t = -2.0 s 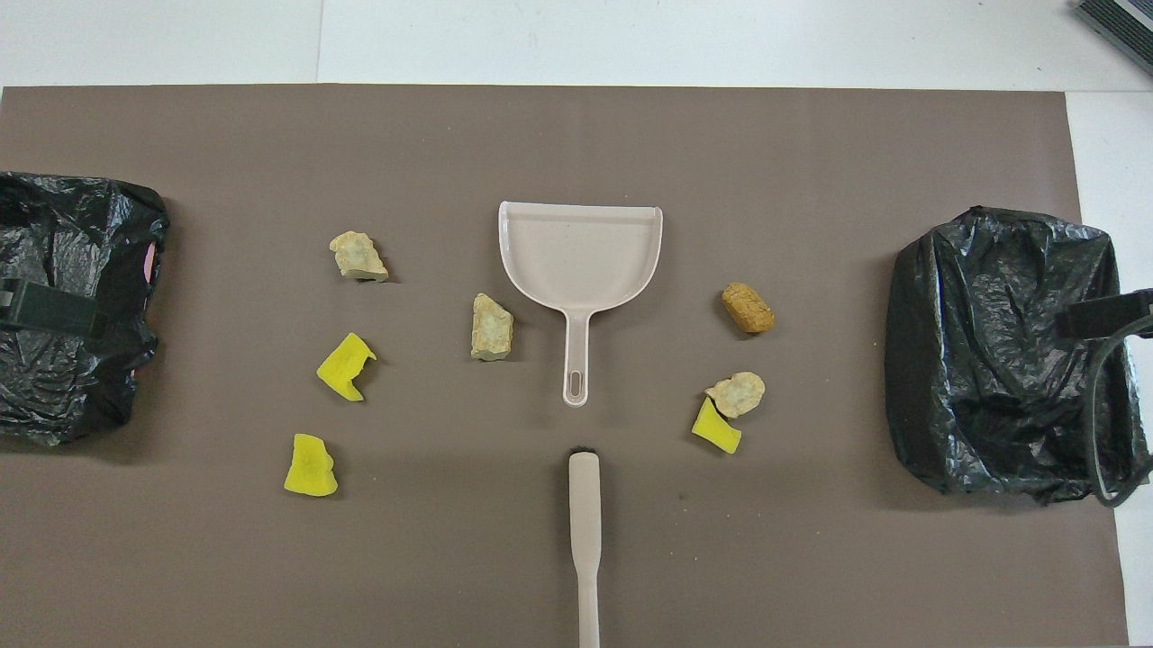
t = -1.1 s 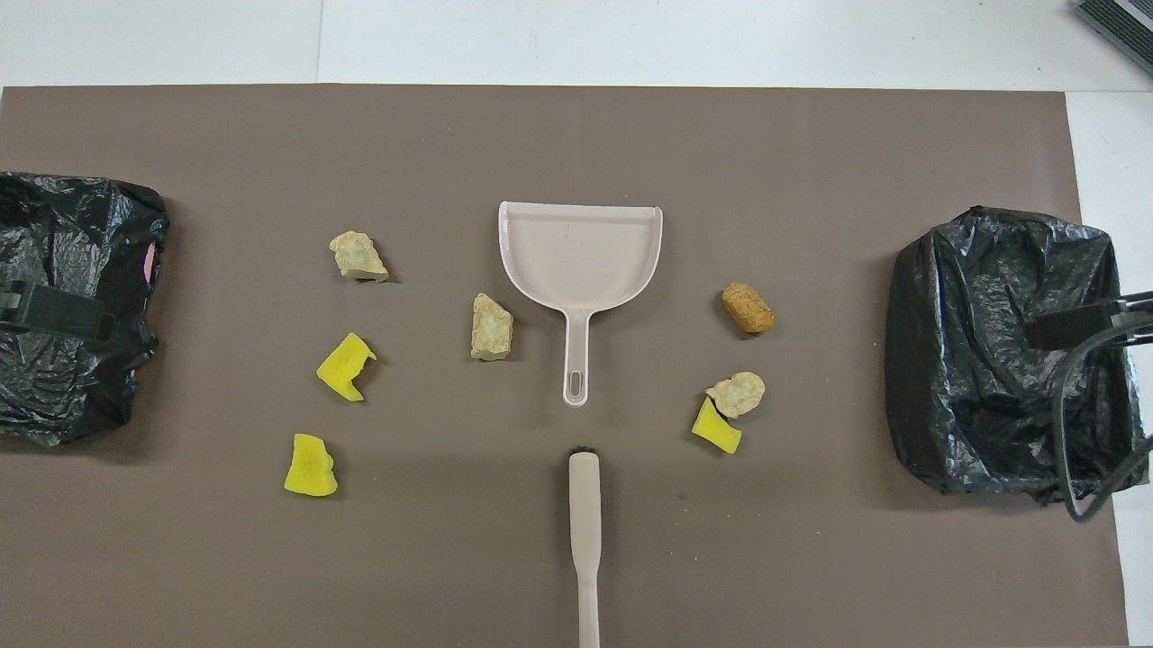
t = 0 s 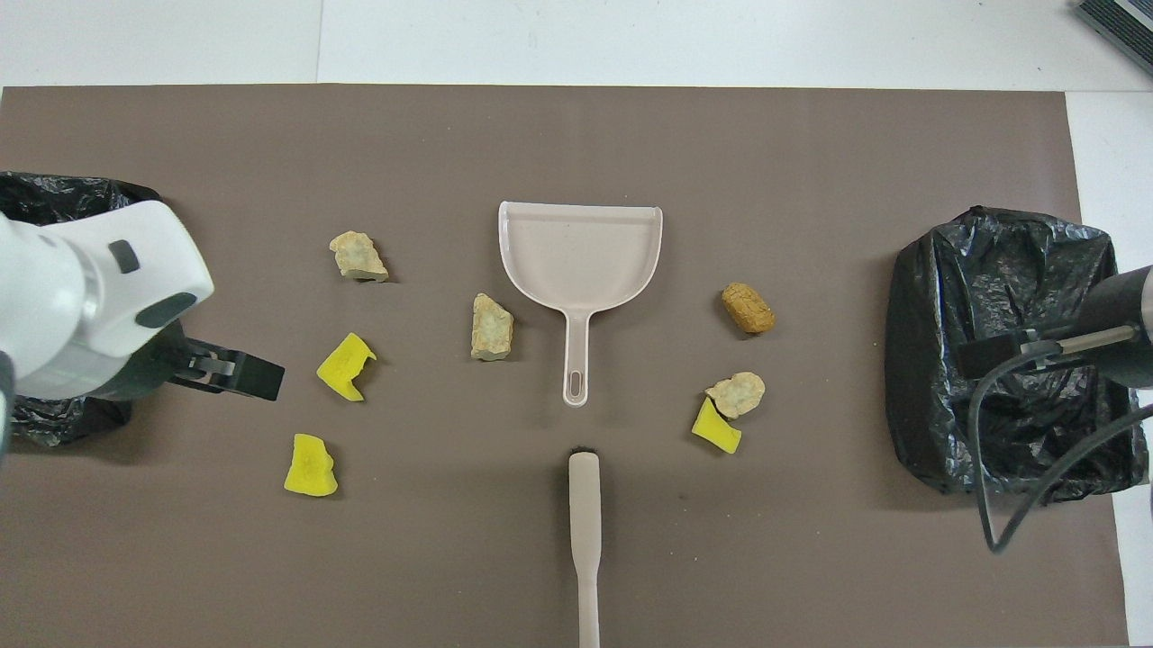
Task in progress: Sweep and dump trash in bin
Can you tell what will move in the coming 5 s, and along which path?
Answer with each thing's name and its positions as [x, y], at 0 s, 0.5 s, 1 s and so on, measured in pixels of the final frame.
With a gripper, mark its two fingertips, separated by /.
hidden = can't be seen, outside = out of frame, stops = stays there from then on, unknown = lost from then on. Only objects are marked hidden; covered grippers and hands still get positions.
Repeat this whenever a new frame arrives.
beige dustpan: [580, 266] [580, 266] [580, 266] [580, 266] [580, 266] [580, 266] [580, 266] [580, 266] [579, 265] [616, 231] [652, 227]
beige hand brush: [585, 545] [585, 545] [585, 545] [585, 545] [585, 545] [587, 545] [588, 544] [535, 523] [511, 460] [478, 422] [431, 386]
tan chunk with orange-striped side: [492, 328] [492, 328] [492, 328] [492, 328] [492, 328] [492, 328] [492, 328] [492, 328] [491, 327] [469, 299] [437, 269]
robot's left gripper: [268, 385]/[171, 365] [416, 418]/[329, 405] [531, 498]/[453, 484] [596, 574]/[524, 560] [629, 629]/[558, 620] [619, 638]/[567, 631] [591, 638]/[571, 636] [540, 597]/[519, 597] [513, 552]/[492, 551] [494, 493]/[474, 493] [444, 450]/[425, 453]
robot's right gripper: [1064, 344]/[964, 361] [1052, 347]/[954, 363] [1051, 354]/[954, 369] [885, 302]/[802, 309] [738, 304]/[663, 297] [635, 341]/[564, 336] [612, 350]/[544, 346] [606, 357]/[549, 355] [585, 359]/[563, 358] [607, 333]/[583, 336] [741, 325]/[718, 337]

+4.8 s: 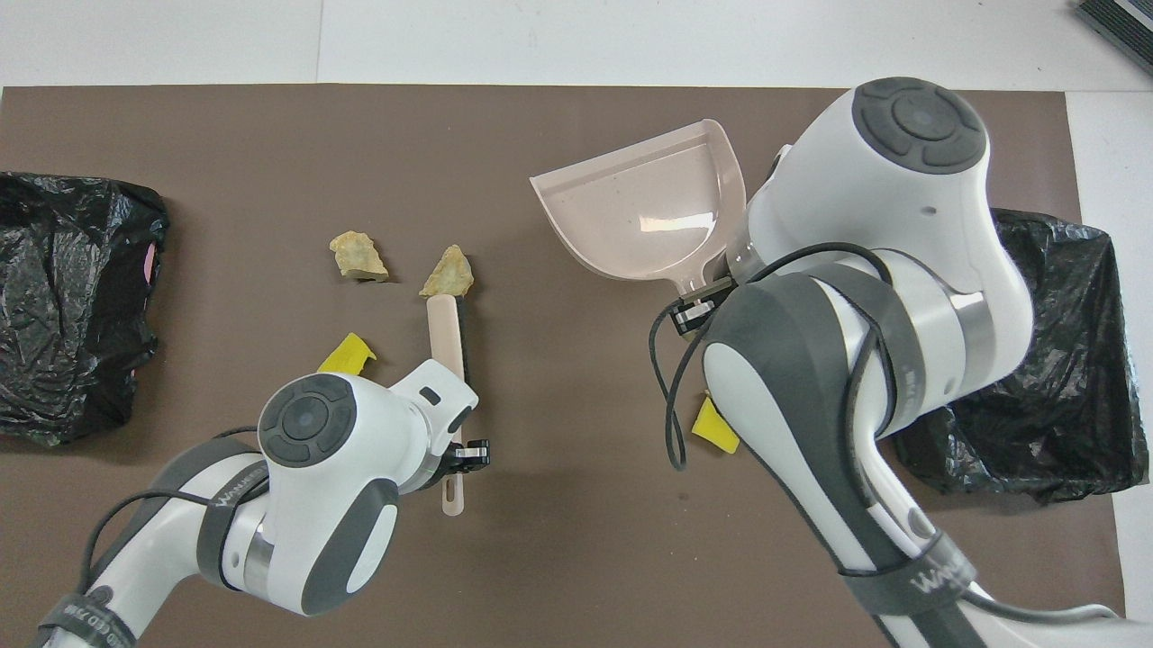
beige dustpan: [654, 214] [646, 257] [597, 305] [559, 343] [533, 369] stops
beige hand brush: [447, 394] [395, 374] [317, 423] [266, 483] [250, 542] [305, 492] [354, 448] [409, 414] [466, 397] [405, 334] [307, 260]
tan chunk with orange-striped side: [449, 275] [414, 256] stops
yellow sponge piece: [344, 365] hidden hidden [344, 365] [344, 365] [351, 364] [396, 357] [452, 349] [516, 344] [528, 342] [528, 342]
yellow sponge piece: hidden [310, 466] [310, 466] [310, 466] [313, 465] [333, 451] [390, 421] [461, 403] [533, 412] stops
robot's left gripper: [465, 463]/[445, 465] [414, 436]/[394, 440] [341, 472]/[317, 478] [286, 548]/[263, 561] [297, 586]/[278, 603] [360, 528]/[343, 543] [387, 479]/[368, 487] [421, 479]/[400, 480] [482, 469]/[462, 468] [408, 406]/[387, 402] [283, 327]/[264, 321]
robot's right gripper: [715, 322]/[691, 330] [755, 327]/[739, 346] [731, 329]/[725, 352] [655, 370]/[648, 392] [641, 396]/[633, 416] [640, 398]/[631, 419] stops

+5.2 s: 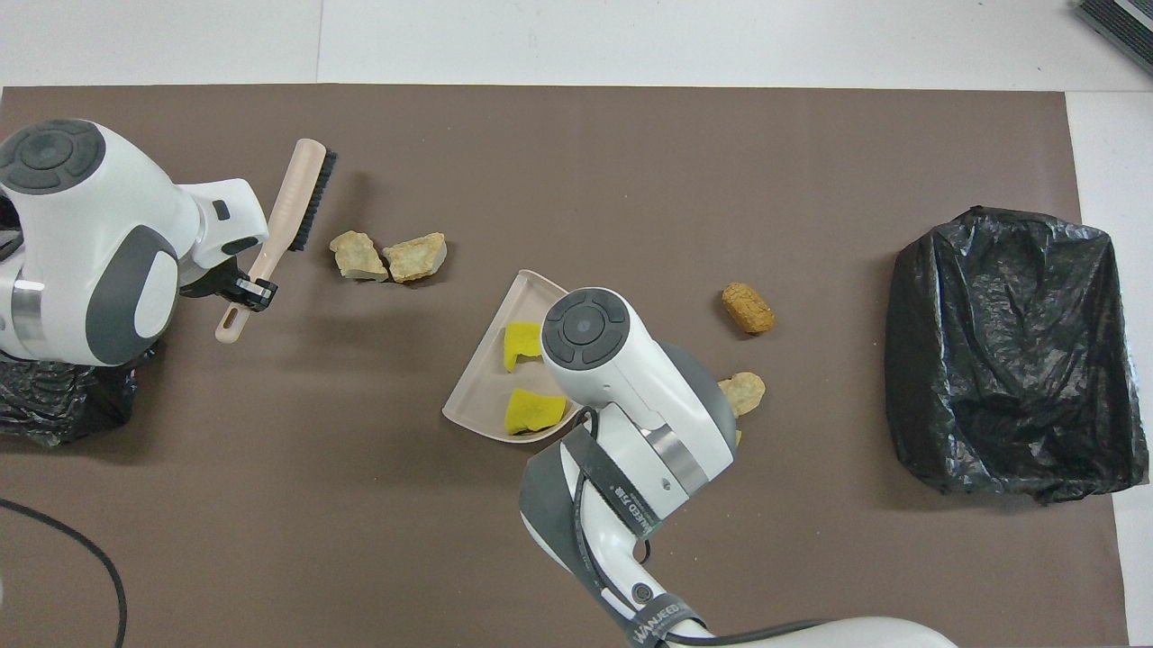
beige dustpan: [531, 369] [531, 369] [531, 369] [531, 369] [531, 369] [534, 362] [578, 323] [645, 268] [763, 233] [966, 245] [1103, 294]
beige hand brush: [279, 232] [292, 242] [367, 304] [444, 359] [461, 380] [425, 389] [434, 439] [471, 514] [504, 561] [516, 569] [520, 575]
tan food chunk: [358, 256] [358, 256] [420, 320] [476, 384] [496, 394] [488, 387] [522, 347] [578, 288] [693, 258] [894, 281] [1050, 338]
tan chunk with orange-striped side: [414, 257] [414, 257] [459, 286] [517, 334] [523, 338] [518, 332] [558, 291] [621, 232] [737, 195] [931, 213] [1078, 270]
yellow sponge piece: [528, 342] [528, 342] [528, 342] [556, 361] [560, 365] [563, 361] [609, 325] [677, 272] [794, 237] [990, 247] [1130, 296]
yellow sponge piece: [533, 412] [533, 412] [533, 412] [534, 412] [537, 412] [540, 406] [579, 370] [634, 317] [752, 285] [957, 303] [1113, 349]
robot's left gripper: [252, 300]/[233, 293] [251, 299]/[234, 290] [333, 365]/[318, 354] [421, 426]/[405, 415] [443, 446]/[424, 439] [418, 457]/[397, 453] [411, 498]/[388, 497] [483, 588]/[461, 590] outside outside outside
robot's right gripper: [636, 406]/[626, 426] [636, 406]/[626, 426] [636, 406]/[626, 426] [637, 406]/[626, 426] [637, 406]/[627, 426] [640, 404]/[629, 424] [679, 378]/[666, 397] [749, 335]/[734, 354] [867, 300]/[852, 320] [1101, 309]/[1090, 332] outside

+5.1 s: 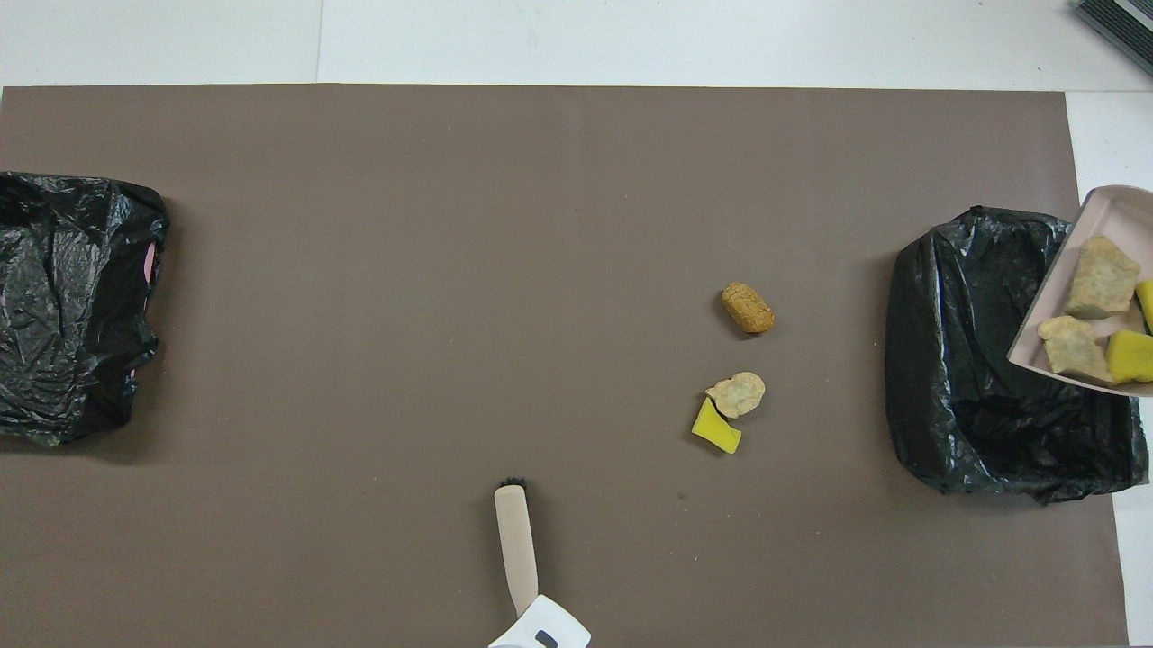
beige dustpan: [1124, 302] [1121, 330] [1128, 333] [1141, 327] [1149, 321] [1146, 315] [1146, 308] [1148, 280] [1030, 288] [859, 289] [701, 276]
tan food chunk: [1074, 347] [1069, 385] [1039, 389] [1035, 387] [1043, 382] [1043, 382] [1043, 382] [1043, 382] hidden hidden [1043, 382]
tan chunk with orange-striped side: [1101, 279] [1081, 323] [1034, 331] [998, 331] [998, 331] [998, 331] [998, 331] [998, 331] hidden hidden hidden
yellow sponge piece: [1151, 304] [1141, 322] [1116, 315] [1056, 316] [1061, 318] [1061, 319] [1061, 319] [1061, 319] hidden hidden [1061, 319]
yellow sponge piece: [1137, 356] [1133, 383] [1109, 378] [1107, 368] [1145, 366] [1122, 348] [1090, 324] [1093, 324] hidden hidden [1103, 324]
robot's left gripper: outside outside outside [526, 584]/[455, 579] [445, 398]/[371, 392] [342, 287]/[258, 276] [225, 276]/[123, 261] [144, 319]/[29, 300] [132, 327]/[21, 314] stops
robot's right gripper: outside outside outside outside outside outside outside outside outside [996, 349]/[975, 375] [781, 374]/[756, 388]

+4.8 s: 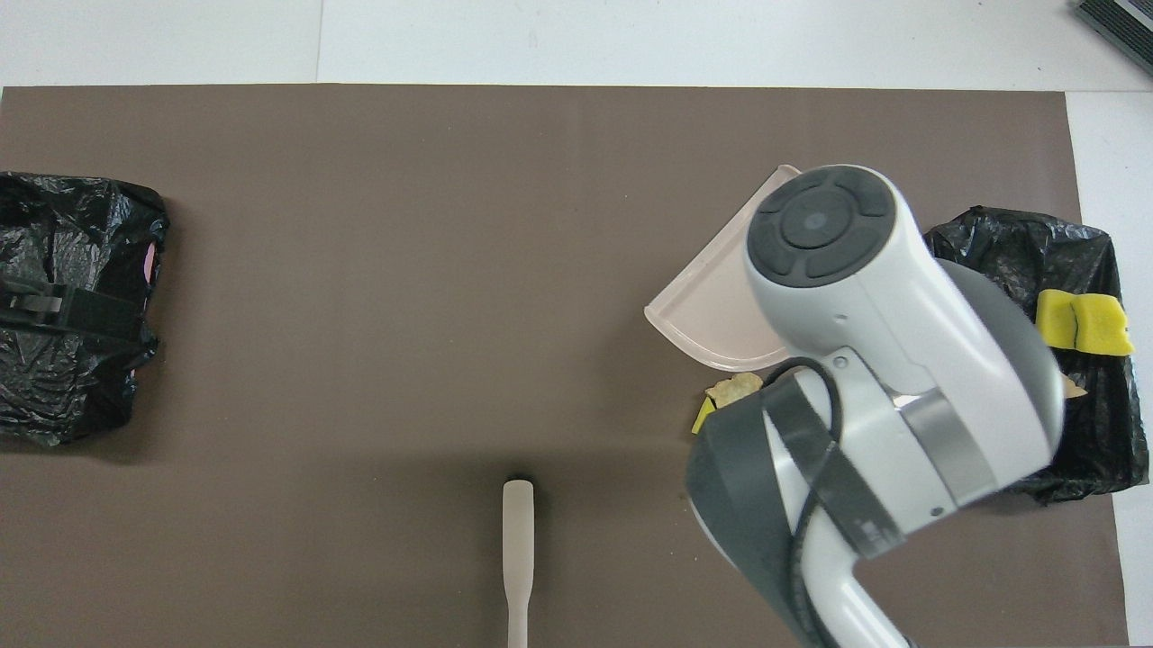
beige dustpan: [764, 290] [629, 260] [527, 268] [519, 269] stops
beige hand brush: [519, 571] [519, 571] [519, 571] [519, 571] [519, 571] [519, 571] [519, 571] [519, 571] [519, 571] [537, 564] [578, 544]
robot's left gripper: [127, 327]/[16, 315] [124, 327]/[13, 316] [117, 326]/[6, 316] [117, 326]/[6, 316] [117, 326]/[6, 316] [117, 326]/[6, 316] [117, 327]/[6, 316] [123, 327]/[12, 316] [189, 333]/[80, 318] [350, 323]/[255, 313] [484, 343]/[409, 334]
robot's right gripper: [873, 372]/[850, 392] [667, 364]/[641, 370] [523, 371]/[500, 369] [516, 367]/[494, 366] [548, 374]/[478, 377] [562, 505]/[479, 517] [564, 615]/[485, 625] outside outside outside [580, 631]/[559, 631]

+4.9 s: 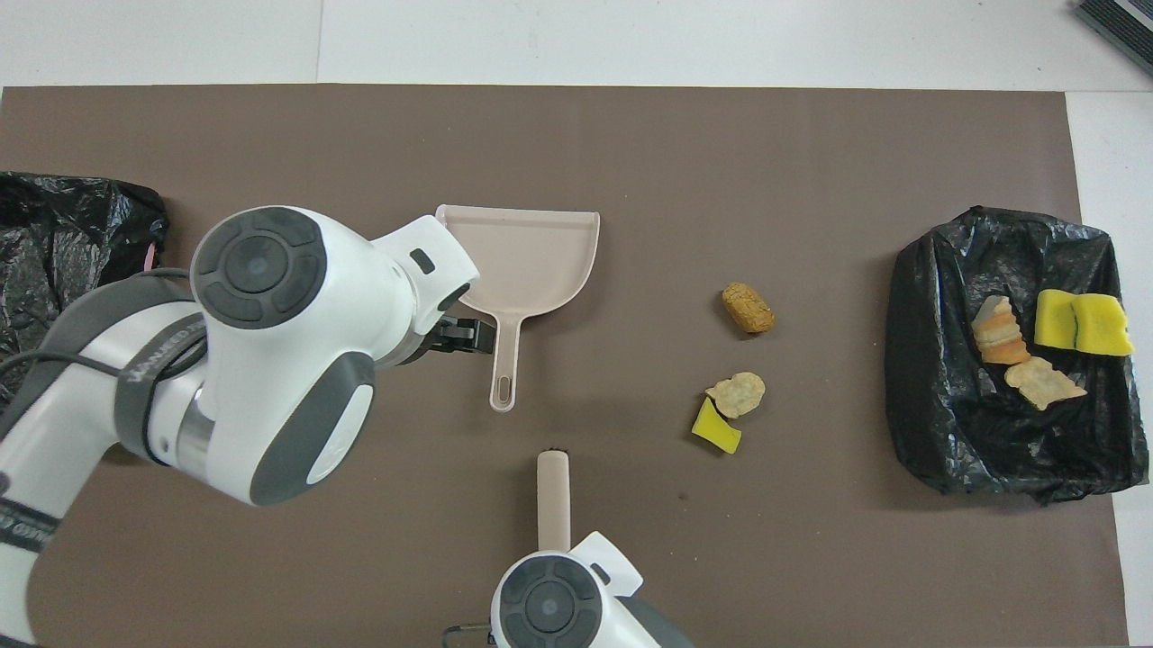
beige dustpan: [515, 270] [515, 270] [515, 270] [523, 270] [515, 267] [528, 299] [544, 338] [546, 380] [557, 436] [550, 444] [550, 425]
beige hand brush: [555, 558] [704, 467] [814, 382] [814, 331] [761, 362] [814, 397] [814, 440] [748, 453] [641, 468] [620, 458] [716, 387]
brown nugget: [748, 308] [748, 308] [748, 308] [748, 308] [712, 322] stops
pale cream food chunk: [735, 392] [735, 392] [735, 392] [735, 392] [735, 392] [735, 392] [735, 392] [705, 396] [601, 421] [559, 437] [550, 411]
small yellow sponge piece: [715, 427] [715, 427] [715, 427] [715, 427] [715, 427] [715, 427] [715, 427] [696, 434] [621, 467] [582, 473] [583, 452]
robot's left gripper: [469, 340]/[390, 332] [532, 354]/[465, 344] [546, 362]/[480, 351] [524, 364]/[496, 360] [496, 360]/[472, 354] [471, 383]/[452, 368] [454, 393]/[443, 371] [444, 413]/[439, 389] [451, 468]/[449, 443] [444, 475]/[442, 449] [445, 448]/[441, 424]
robot's right gripper: [560, 637]/[539, 636] [729, 561]/[707, 562] [869, 443]/[848, 449] [852, 378]/[834, 386] [777, 422]/[759, 427] [851, 463]/[829, 467] [849, 514]/[828, 516] [762, 523]/[743, 523] [652, 543]/[634, 544] [630, 537]/[610, 539] [802, 459]/[782, 465]

